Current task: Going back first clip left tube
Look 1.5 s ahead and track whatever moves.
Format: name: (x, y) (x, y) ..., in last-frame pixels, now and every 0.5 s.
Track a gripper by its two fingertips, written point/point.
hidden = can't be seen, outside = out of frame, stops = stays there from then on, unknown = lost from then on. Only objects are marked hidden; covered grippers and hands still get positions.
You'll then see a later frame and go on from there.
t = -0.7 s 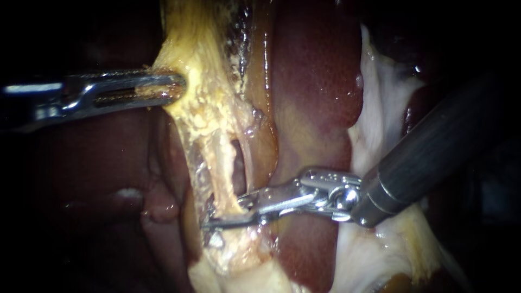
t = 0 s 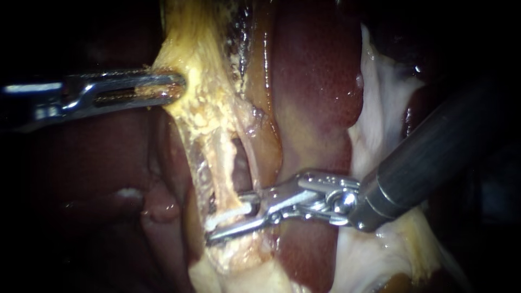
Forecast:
right gripper: (207, 239)/(212, 203) (244, 228)/(243, 182) (291, 207)/(283, 155) (311, 198)/(307, 143)

